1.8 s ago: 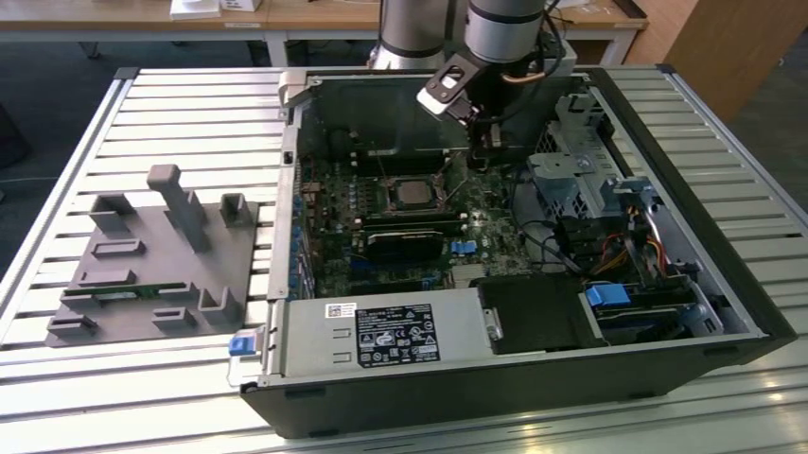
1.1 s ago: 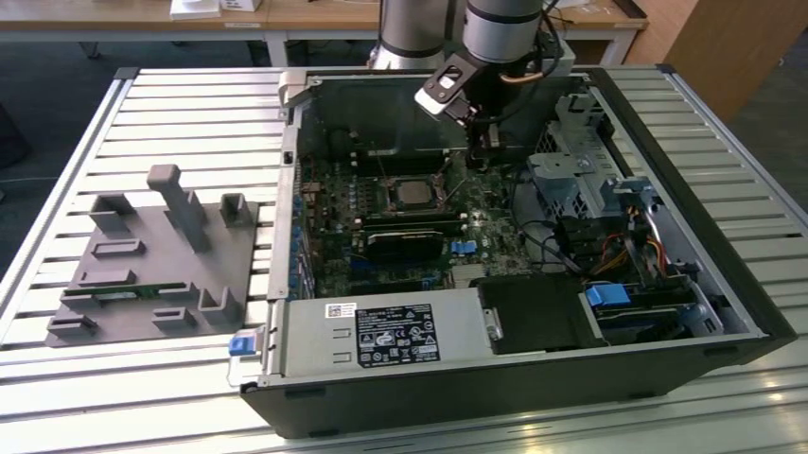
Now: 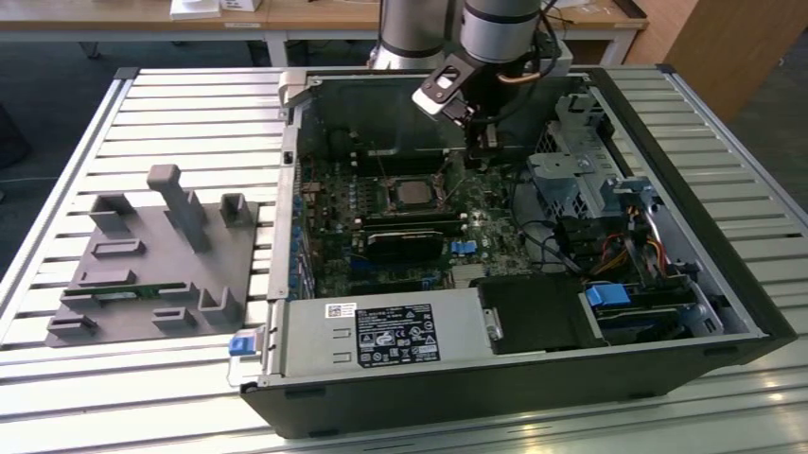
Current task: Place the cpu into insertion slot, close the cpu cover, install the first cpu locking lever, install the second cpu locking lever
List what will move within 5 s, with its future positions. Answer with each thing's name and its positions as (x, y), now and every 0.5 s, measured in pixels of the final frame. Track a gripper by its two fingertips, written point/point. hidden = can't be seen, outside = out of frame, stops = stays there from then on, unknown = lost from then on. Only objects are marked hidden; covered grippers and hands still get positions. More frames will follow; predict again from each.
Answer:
gripper: (470, 175)/(470, 175) (468, 175)/(468, 175) (467, 175)/(467, 175) (465, 175)/(465, 175) (463, 175)/(463, 175) (461, 175)/(461, 175) (459, 175)/(459, 175) (457, 175)/(457, 175) (455, 176)/(455, 175) stops

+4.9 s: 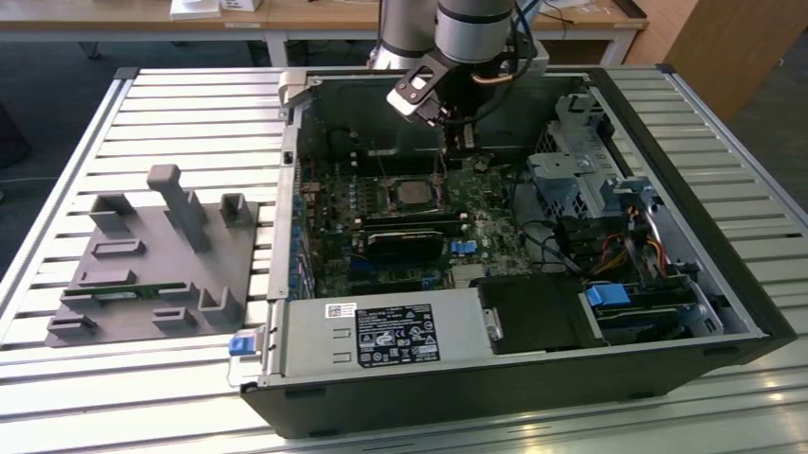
metal cpu socket cover: (441, 173) (424, 185) (414, 193) stops

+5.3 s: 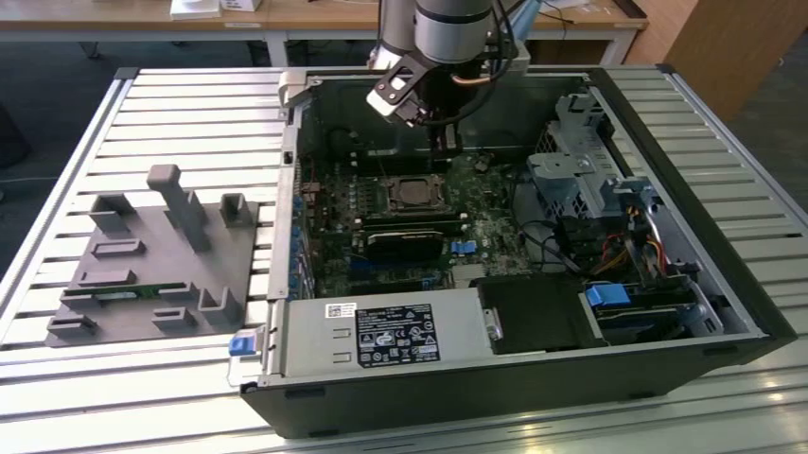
gripper: (436, 177)/(436, 176) (436, 177)/(436, 177) (434, 178)/(434, 178) (432, 180)/(432, 179) (426, 180)/(426, 180) (418, 180)/(418, 180) stops

